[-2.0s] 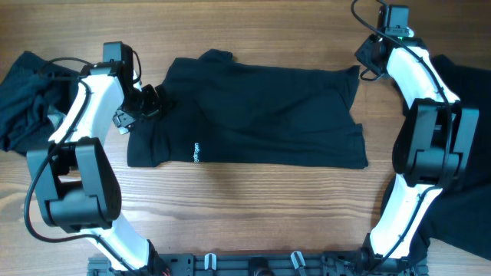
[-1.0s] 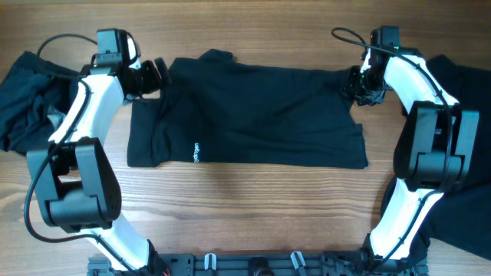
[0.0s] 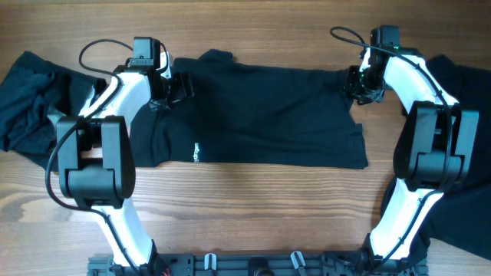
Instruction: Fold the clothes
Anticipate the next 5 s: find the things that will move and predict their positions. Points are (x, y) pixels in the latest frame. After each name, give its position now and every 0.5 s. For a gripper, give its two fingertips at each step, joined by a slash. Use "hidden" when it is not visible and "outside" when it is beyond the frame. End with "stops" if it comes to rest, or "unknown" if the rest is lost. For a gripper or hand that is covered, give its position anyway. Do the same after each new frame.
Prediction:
black shirt with white logo: (247, 115) (249, 114) (258, 110) stops
robot's left gripper: (171, 100)/(196, 92) (170, 102)/(196, 94) (170, 103)/(196, 95) (165, 51)/(196, 46) (188, 61)/(204, 58) (191, 56)/(191, 56) (172, 63)/(193, 60) (185, 62)/(186, 62) (182, 54)/(198, 52) (205, 61)/(205, 61) (203, 73)/(203, 73)
robot's right gripper: (345, 92)/(355, 96) (355, 94)/(356, 94) (374, 75)/(383, 79) (341, 77)/(352, 78) (340, 83)/(350, 84) (340, 83)/(349, 85) (340, 83)/(349, 85) (340, 84)/(349, 86) (340, 84)/(349, 86) (340, 84)/(349, 86) (360, 47)/(373, 52)

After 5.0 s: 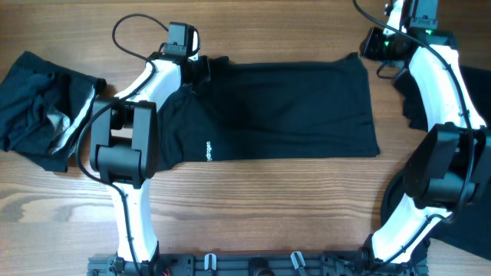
black shirt with white logo: (259, 110) (259, 110) (259, 110) (256, 120) (252, 130) (251, 136) (250, 139) (250, 139) (249, 139) (246, 139) (234, 138)
robot's left gripper: (203, 73)/(203, 73) (203, 73)/(203, 73) (203, 73)/(203, 73) (194, 60)/(195, 60) (187, 102)/(187, 102) (172, 137)/(187, 134) (185, 122)/(205, 116) (191, 136)/(192, 136) (173, 143)/(196, 140) (167, 132)/(193, 128) (152, 127)/(177, 118)
robot's right gripper: (360, 47)/(373, 52) (350, 45)/(364, 51) (342, 53)/(350, 56) (357, 64)/(358, 64) (378, 105)/(378, 105) (380, 122)/(386, 122) (383, 125)/(396, 127) (377, 123)/(389, 125) (359, 128)/(376, 131) (353, 136)/(356, 136) (344, 106)/(345, 106)

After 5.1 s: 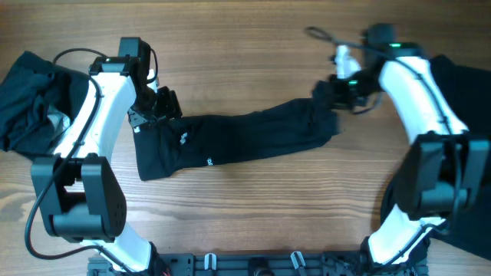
black shirt with white logo: (232, 137) (222, 139) (217, 140) (202, 138) (185, 131) (207, 125) (208, 125) (210, 133) (235, 163) (246, 159) (240, 157)
robot's left gripper: (154, 126)/(179, 117) (155, 127)/(181, 117) (146, 139)/(181, 128) (173, 147)/(174, 147) (145, 112)/(146, 112) (211, 120)/(248, 125) (159, 99)/(190, 82) (177, 121)/(202, 108) (173, 129)/(196, 115) (189, 128)/(212, 111) (202, 160)/(231, 151)
robot's right gripper: (320, 104)/(321, 104) (236, 124)/(243, 123) (272, 118)/(282, 118) (277, 118)/(287, 117) (310, 110)/(322, 110) (302, 111)/(314, 110) (220, 126)/(237, 119) (230, 146)/(231, 146) (267, 176)/(273, 176) (288, 150)/(304, 155) (300, 139)/(316, 144)

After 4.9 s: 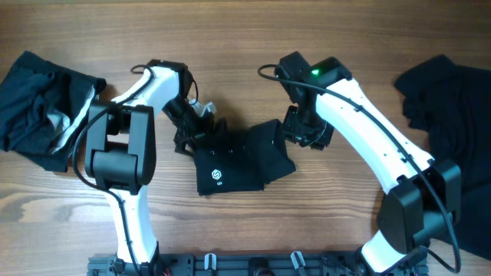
black shirt with white logo: (242, 159) (236, 148) (127, 65) (58, 69) (35, 83) (39, 93) (49, 90) (64, 82) (70, 79) (74, 77) (78, 75)
robot's left gripper: (202, 155)/(231, 146) (213, 144)/(214, 143) (110, 62)/(112, 61) (22, 53)/(24, 52) outside/(3, 81) outside/(17, 61) (22, 113)/(37, 87) (58, 93)/(80, 71) (98, 74)/(133, 65) (11, 120)/(38, 92) (75, 66)/(107, 49)
robot's right gripper: (295, 142)/(311, 147) (313, 133)/(328, 138) (318, 128)/(333, 134) (317, 125)/(333, 131) (317, 125)/(333, 130) (317, 124)/(332, 130) (318, 126)/(333, 132) (301, 103)/(325, 112) stops

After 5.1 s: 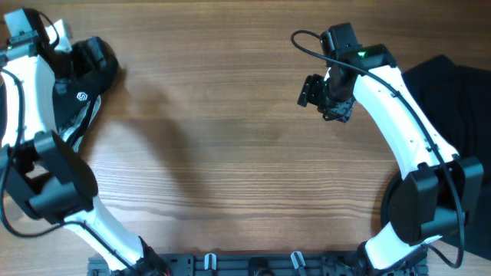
black shirt with white logo: (78, 75) (74, 78) (70, 82) (65, 85) (44, 99) (41, 102) stops
robot's left gripper: (79, 76)/(110, 59) (14, 138)/(35, 107) (24, 100)/(50, 72) (36, 111)/(47, 100) (7, 133)/(8, 133) outside (161, 56)/(189, 52) (158, 97)/(158, 97) (116, 143)/(161, 138) (118, 154)/(163, 149) (118, 155)/(163, 149)
robot's right gripper: (303, 104)/(328, 114) (303, 105)/(329, 115) (303, 105)/(329, 115) (303, 106)/(329, 116) (303, 106)/(329, 116) (301, 101)/(327, 111) (310, 74)/(328, 74) (342, 84)/(342, 84) (346, 126)/(390, 129) (342, 119)/(385, 119) (360, 136)/(404, 136)

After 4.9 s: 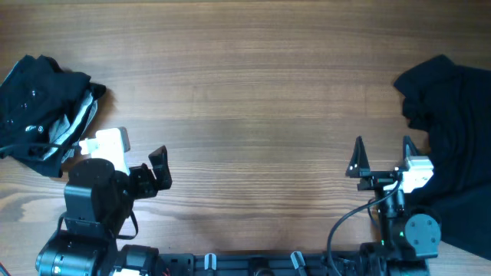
robot's left gripper: (118, 155)/(163, 149) (118, 155)/(163, 149) (117, 155)/(162, 149) (116, 145)/(155, 141) (120, 149)/(157, 144) stops
robot's right gripper: (359, 138)/(403, 136) (351, 141)/(392, 140) stops

